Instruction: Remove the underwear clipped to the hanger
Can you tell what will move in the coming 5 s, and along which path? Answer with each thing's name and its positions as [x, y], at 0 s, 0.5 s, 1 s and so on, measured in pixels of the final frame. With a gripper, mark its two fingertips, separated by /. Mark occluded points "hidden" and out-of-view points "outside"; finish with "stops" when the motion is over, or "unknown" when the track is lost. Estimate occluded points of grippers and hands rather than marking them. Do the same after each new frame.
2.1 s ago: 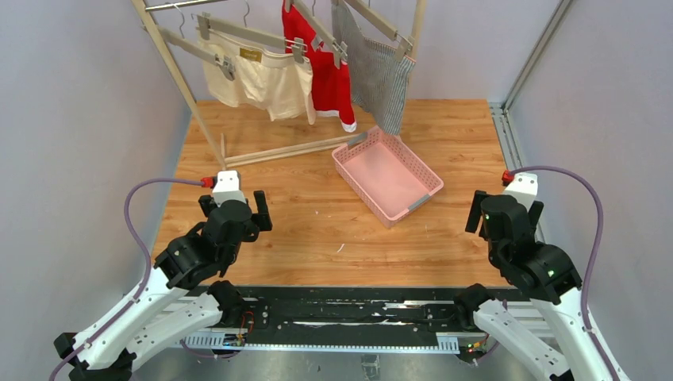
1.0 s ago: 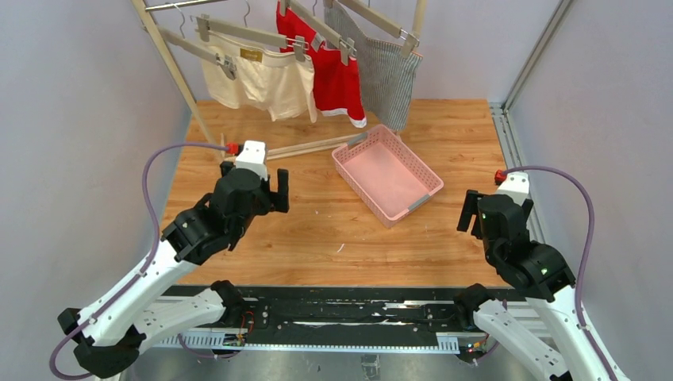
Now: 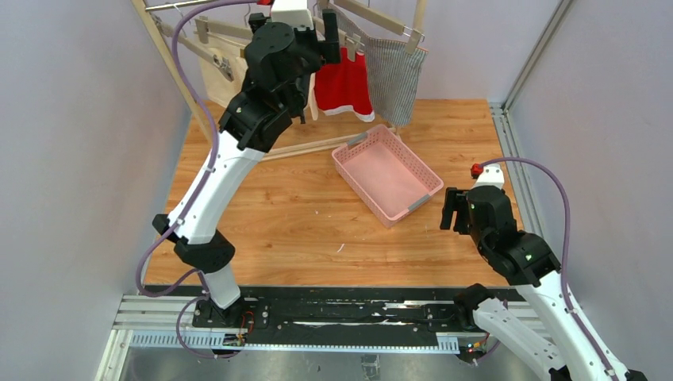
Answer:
cream underwear: [259, 75] [259, 74] [259, 74] [256, 71] [245, 71] [262, 85] [258, 86] [257, 84] [254, 83] [246, 84] [242, 85]
wooden clip hanger: [250, 32] [250, 32] [250, 32] [249, 31] [241, 32] [243, 35] [241, 35] [239, 34] [236, 33] [232, 36] [230, 42]
robot's left gripper: [282, 29]/[327, 26] [254, 26]/[295, 12] [258, 35]/[295, 18] [251, 40]/[284, 22] [248, 57]/[281, 41] [241, 43]/[260, 33] [248, 39]/[250, 38] [245, 38]/[247, 37] [242, 33]/[244, 32] [235, 44]/[238, 43] [236, 48]/[238, 47]
robot's right gripper: [445, 209]/[474, 210] [438, 213]/[465, 213] [433, 215]/[457, 215] [428, 221]/[451, 220] [426, 221]/[446, 221] [423, 223]/[441, 223] [423, 223]/[441, 223] [423, 223]/[440, 223] [420, 226]/[436, 225] [417, 227]/[433, 226] [415, 230]/[429, 230]

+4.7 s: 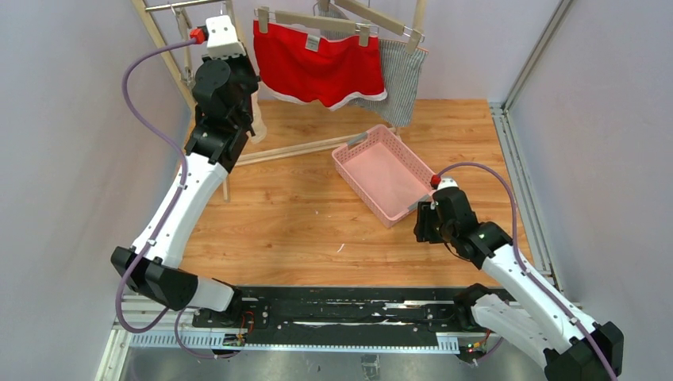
cream underwear: [243, 84] [242, 86] [240, 111] [258, 173] [283, 220] [312, 229] [324, 226] [315, 228] [300, 234] [300, 231] [312, 224]
wooden clip hanger: [230, 38] [229, 44] [221, 75] [252, 132] [288, 182] [317, 197] [324, 192] [324, 183] [323, 171] [321, 153] [319, 133]
robot's left gripper: [235, 47]/[238, 47] [234, 49]/[237, 49] [219, 85]/[222, 85] [243, 144]/[245, 145] [281, 191]/[282, 193] [312, 201]/[312, 202] [313, 194]/[313, 195] [313, 192]/[313, 194] [308, 179]/[308, 180] [306, 165]/[307, 167] [300, 151]/[300, 152]
robot's right gripper: [416, 229]/[430, 229] [415, 231]/[429, 230] [413, 229]/[427, 227] [404, 210]/[418, 206] [367, 181]/[386, 165] [369, 190]/[374, 163] [370, 196]/[368, 170] [370, 187]/[369, 181] [365, 185]/[369, 165] [351, 154]/[353, 133] [334, 145]/[332, 121]

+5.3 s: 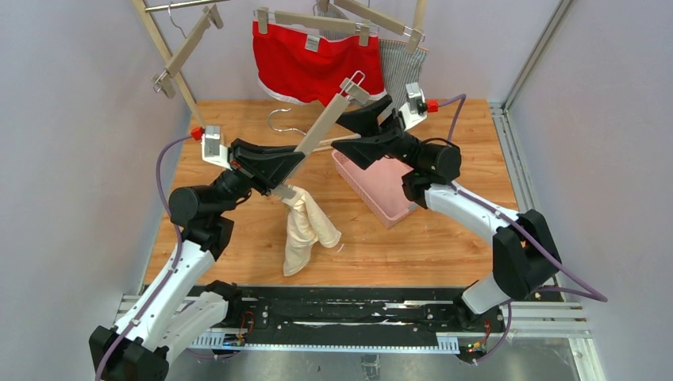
cream underwear: [308, 227] [312, 227] [310, 218] [314, 215] [317, 215] [323, 217] [330, 221] [329, 225] [327, 229] [334, 242] [338, 243]
wooden clip hanger: [319, 132] [319, 133] [321, 131] [325, 128] [328, 129] [331, 130] [334, 132] [336, 134] stops
robot's left gripper: [302, 150]/[302, 151] [305, 153]/[306, 154] [304, 148]/[305, 151] [279, 153]/[290, 164] [275, 159]/[292, 173] [299, 167]/[299, 167] [287, 157]/[305, 179] [290, 165]/[306, 190] [298, 165]/[307, 188] [310, 182]/[310, 184] [302, 158]/[307, 181]
robot's right gripper: [333, 141]/[331, 117] [318, 125]/[317, 107] [315, 120]/[315, 117] [317, 121]/[317, 118] [321, 122]/[321, 118] [323, 122]/[323, 119] [324, 123]/[324, 120] [330, 124]/[329, 120] stops

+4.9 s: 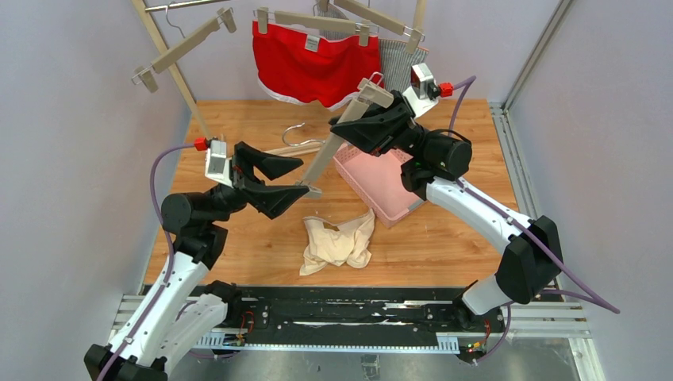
cream underwear: [338, 243] [338, 243] [338, 243] [338, 243] [338, 243] [338, 243] [335, 246] [332, 250] [360, 201] [400, 174] [400, 170]
wooden clip hanger: [340, 135] [339, 133] [335, 135] [330, 125] [265, 111] [247, 142] [243, 119] [238, 90] [227, 79] [226, 57] [232, 44]
robot's left gripper: [302, 160]/[308, 185] [306, 158]/[310, 175] [310, 162]/[313, 177] [309, 168]/[310, 169] [257, 150]/[258, 150] [236, 177]/[237, 178] [235, 150]/[236, 150] [232, 119]/[233, 119] [219, 113]/[220, 113] [221, 84]/[221, 84] [231, 67]/[232, 67]
robot's right gripper: [332, 124]/[330, 120] [330, 122]/[329, 119] [326, 125]/[324, 121] [326, 131]/[320, 112] [315, 155]/[323, 135] [335, 256]/[346, 233] [331, 275]/[340, 251] [331, 262]/[332, 261] [368, 177]/[369, 177] [402, 139]/[403, 139] [400, 137]/[401, 136]

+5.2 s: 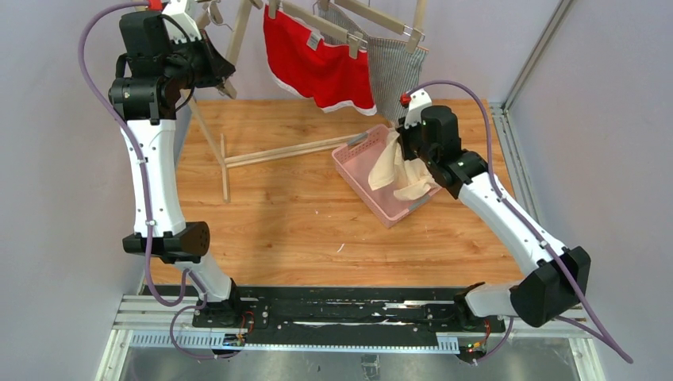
cream underwear: [400, 168] [389, 168] [391, 176] [393, 179] stops
wooden clip hanger: [234, 40] [230, 42] [225, 37] [223, 31] [223, 32] [223, 38] [222, 37] [219, 40] stops
robot's left gripper: [231, 67]/[232, 67] [225, 72]/[226, 72] [223, 66]/[224, 65] [223, 57]/[223, 57] [219, 57]/[226, 56] [205, 65]/[223, 62] [212, 41]/[236, 42] [274, 29]/[298, 31] [286, 21]/[309, 23] [297, 30]/[318, 33] [303, 32]/[305, 32]
robot's right gripper: [400, 138]/[401, 138] [399, 148]/[400, 147] [398, 153]/[399, 152] [400, 159]/[401, 159] [403, 161]/[404, 161] [396, 164]/[410, 160] [404, 160]/[418, 155] [401, 166]/[415, 160] [397, 173]/[410, 167] stops

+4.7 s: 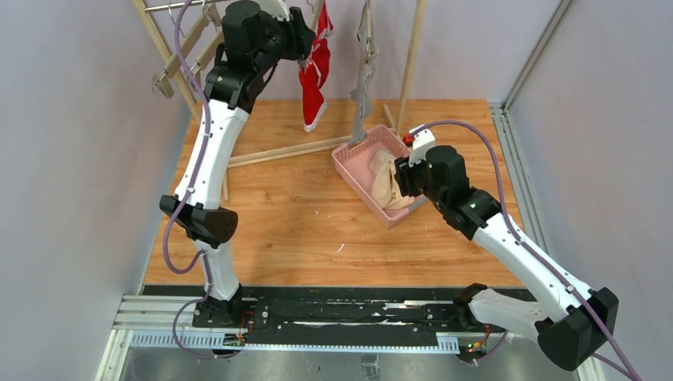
red underwear: [314, 67] [312, 63] [301, 63] [292, 68] [277, 114] [268, 173] [279, 218] [298, 232] [309, 226] [320, 221] [321, 220]
wooden clip hanger: [314, 20] [310, 19] [300, 19] [288, 23] [278, 68] [275, 132] [286, 182] [303, 199] [311, 194] [319, 190] [320, 189]
robot's left gripper: [298, 31]/[314, 33] [304, 31]/[305, 32] [294, 26]/[295, 26] [282, 36]/[283, 36] [272, 75]/[273, 76] [249, 155]/[250, 155] [275, 201]/[275, 201] [290, 206]/[291, 206] [297, 199]/[298, 200] stops
robot's right gripper: [396, 175]/[409, 169] [396, 175]/[410, 169] [397, 177]/[409, 171] [397, 177]/[409, 171] [395, 178]/[408, 172] [384, 177]/[397, 170] [372, 157]/[383, 142] [369, 171]/[367, 154] [370, 178]/[367, 160] [371, 172]/[371, 150] [369, 168]/[369, 143]

